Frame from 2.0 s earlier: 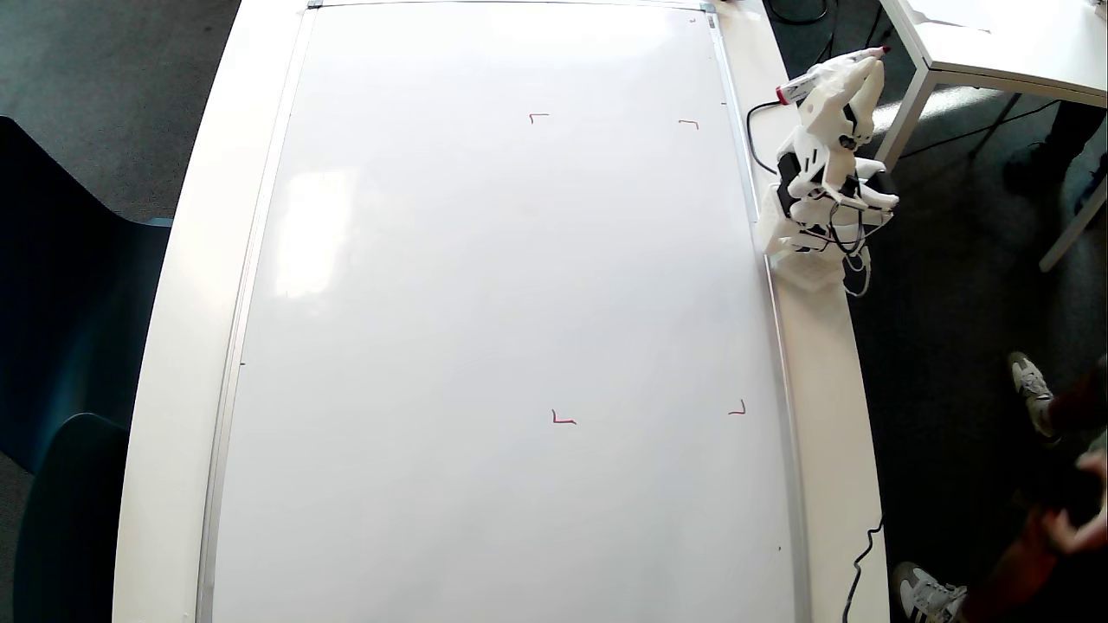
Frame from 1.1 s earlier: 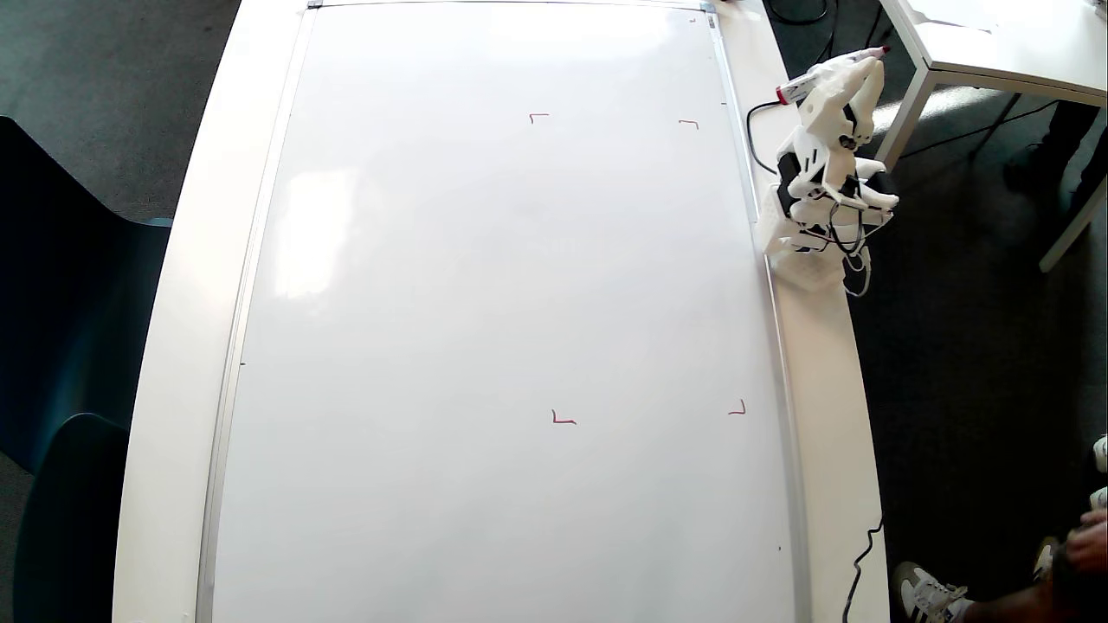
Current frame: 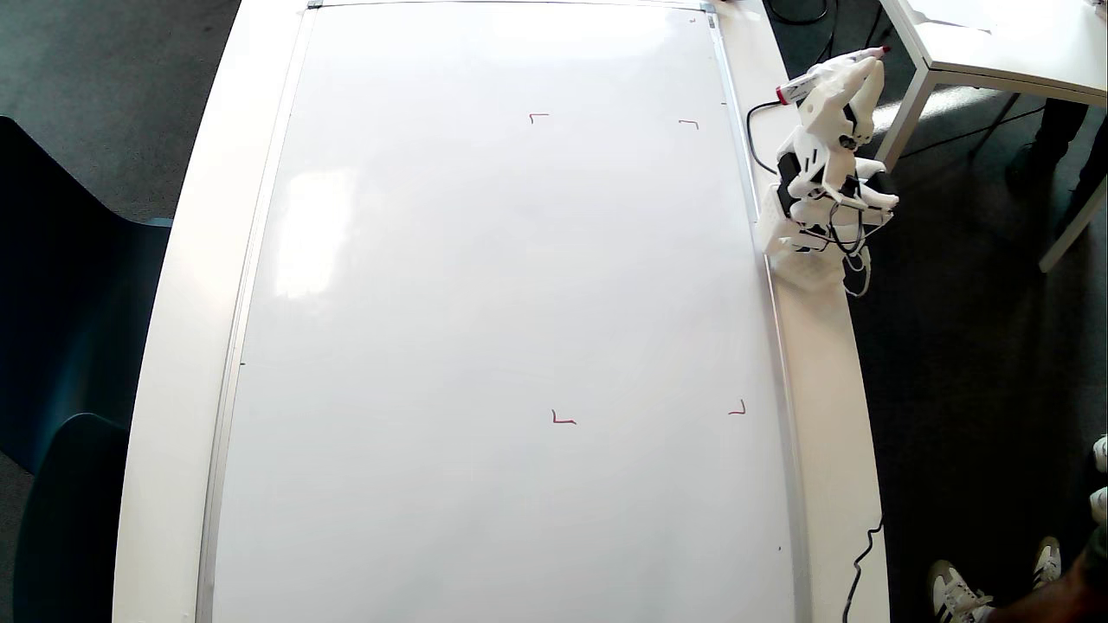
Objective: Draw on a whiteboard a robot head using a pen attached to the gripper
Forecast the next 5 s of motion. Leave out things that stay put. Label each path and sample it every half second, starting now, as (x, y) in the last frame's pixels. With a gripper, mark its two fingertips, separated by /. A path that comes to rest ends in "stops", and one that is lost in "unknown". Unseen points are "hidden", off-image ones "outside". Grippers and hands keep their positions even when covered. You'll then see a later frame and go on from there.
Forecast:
red whiteboard marker: (831, 73) (831, 73) (822, 47) (837, 18) (786, 4) hidden (571, 95) (599, 134) (644, 199) (641, 231) (646, 240)
gripper: (871, 61)/(871, 61) (870, 61)/(870, 61) (854, 30)/(854, 30) outside outside outside (547, 38)/(547, 38) (561, 188)/(561, 188) (585, 233)/(585, 233) (602, 266)/(602, 266) (611, 274)/(611, 274)

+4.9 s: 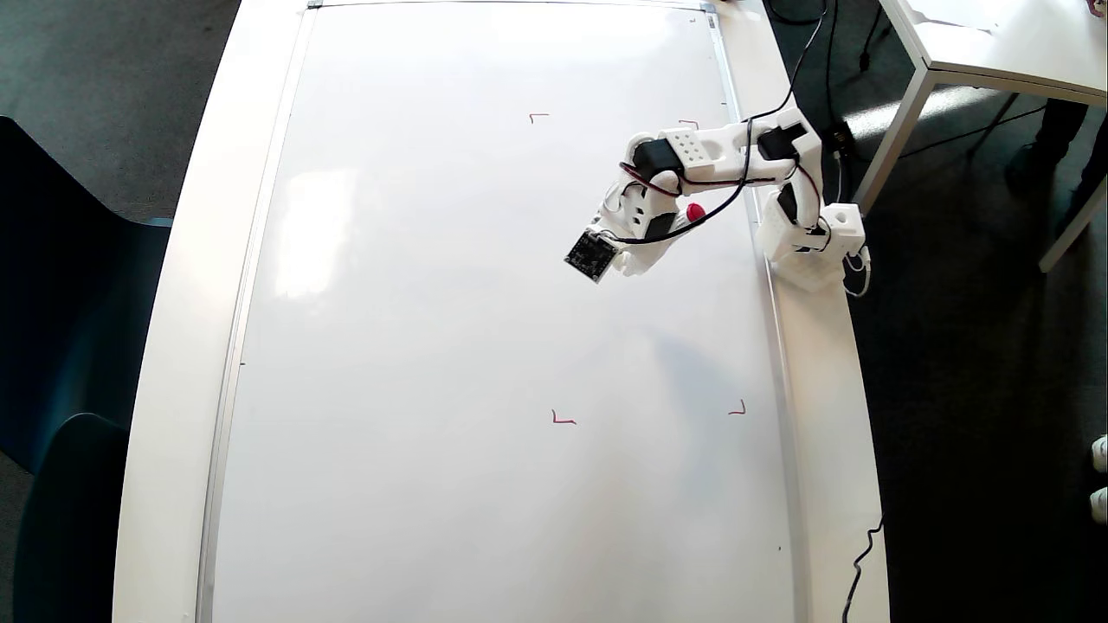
red whiteboard marker: (648, 241) (641, 239) (627, 249) (613, 260) (605, 269) (606, 277) (621, 275) (648, 269) (692, 258) (697, 258) (699, 240)
gripper: (608, 274)/(608, 274) (602, 274)/(602, 274) (587, 292)/(587, 292) (568, 295)/(568, 295) (566, 309)/(566, 309) (570, 317)/(570, 317) (572, 318)/(572, 318) (625, 308)/(625, 308) (667, 295)/(667, 295) (670, 294)/(670, 294) (672, 283)/(672, 283)

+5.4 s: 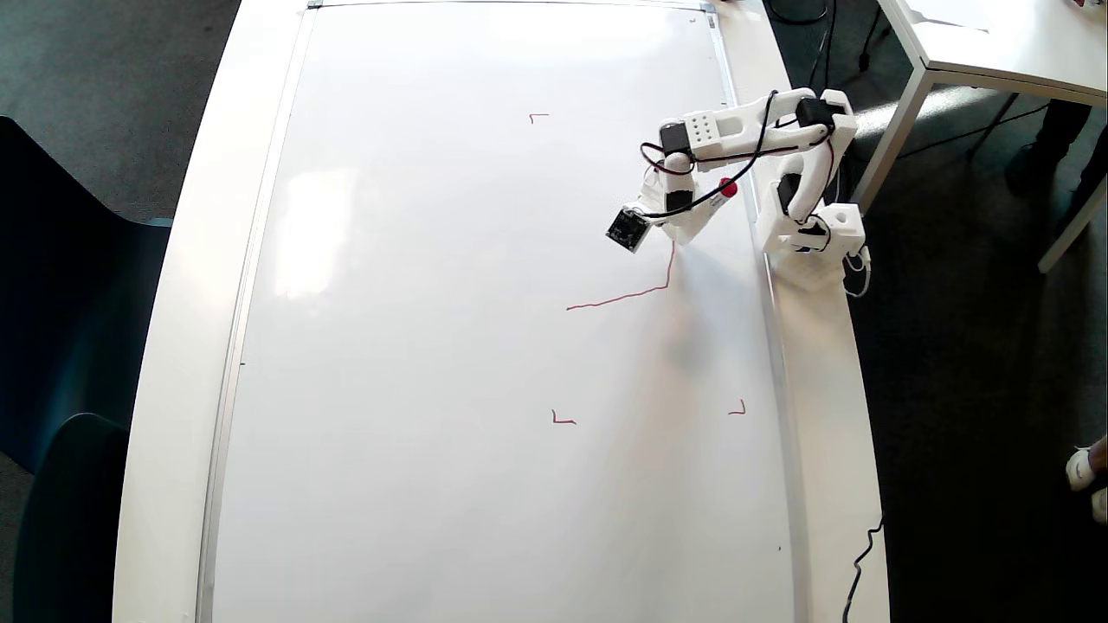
red whiteboard marker: (699, 216) (695, 166) (691, 144) (683, 139) (674, 137) (638, 144) (603, 159) (596, 197) (598, 249) (604, 275) (611, 287)
gripper: (668, 245)/(668, 245) (659, 192)/(659, 192) (651, 153)/(651, 153) (649, 155)/(649, 155) (651, 162)/(651, 162) (594, 160)/(594, 160) (557, 166)/(557, 166) (543, 221)/(543, 221) (553, 282)/(553, 282) (566, 316)/(566, 316) (568, 321)/(568, 321)

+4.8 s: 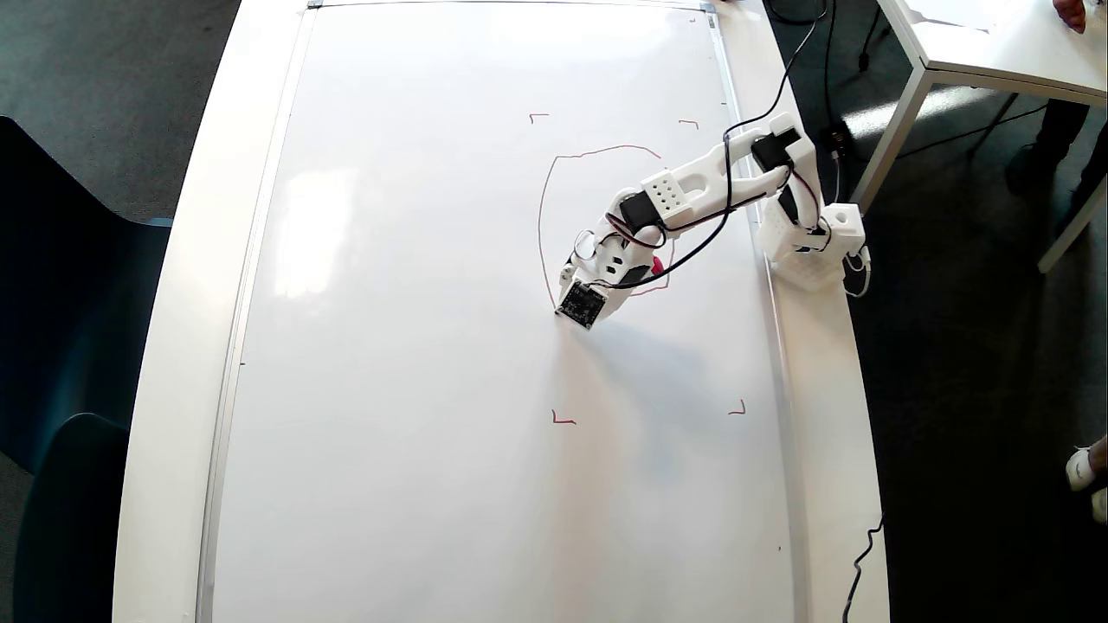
red whiteboard marker: (608, 287) (613, 261) (634, 236) (650, 230) (645, 236) (636, 245) (634, 251) (636, 253) (645, 252) (658, 251) (654, 237)
gripper: (570, 325)/(570, 325) (559, 297)/(559, 297) (584, 263)/(584, 263) (597, 257)/(597, 257) (586, 265)/(586, 265) (580, 274)/(580, 274) (585, 280)/(585, 280) (589, 282)/(589, 282) (601, 283)/(601, 283) (618, 282)/(618, 282) (612, 260)/(612, 260)

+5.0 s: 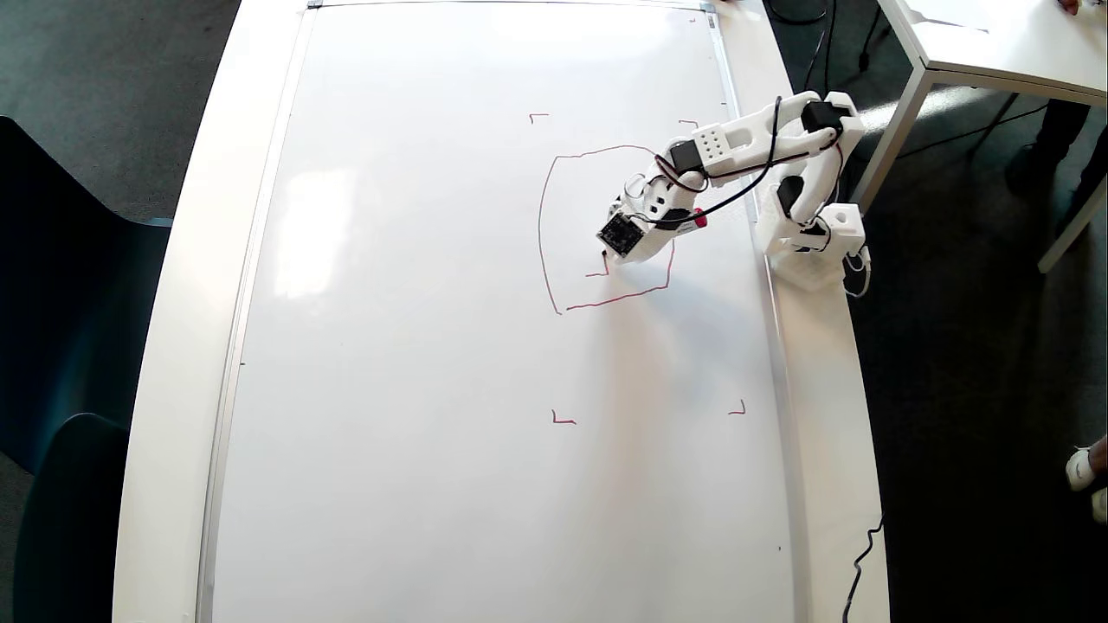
red whiteboard marker: (654, 237) (653, 234) (635, 243) (632, 250) (635, 225) (642, 188) (646, 175) (636, 182) (627, 189) (631, 189) (649, 190)
gripper: (612, 260)/(612, 260) (606, 256)/(606, 256) (583, 267)/(583, 267) (590, 288)/(590, 288) (579, 256)/(579, 256) (588, 197)/(588, 197) (595, 189)/(595, 189) (580, 195)/(580, 195) (577, 206)/(577, 206) (584, 209)/(584, 209) (603, 208)/(603, 208)

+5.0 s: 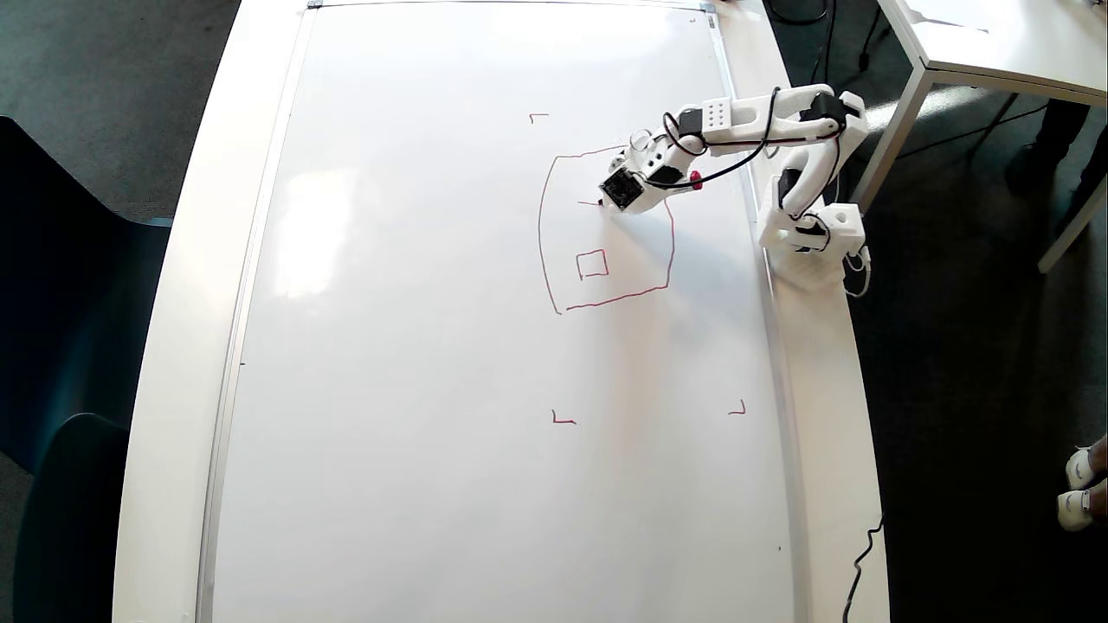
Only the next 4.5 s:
red whiteboard marker: (649, 190) (656, 175) (636, 173) (624, 186) (639, 182) (660, 173) (678, 173) (678, 179) (656, 190) (660, 206)
gripper: (603, 208)/(603, 208) (608, 187)/(608, 187) (589, 182)/(589, 182) (572, 203)/(572, 203) (553, 186)/(553, 186) (598, 195)/(598, 195) (640, 199)/(640, 199) (639, 203)/(639, 203) (615, 219)/(615, 219) (619, 236)/(619, 236)

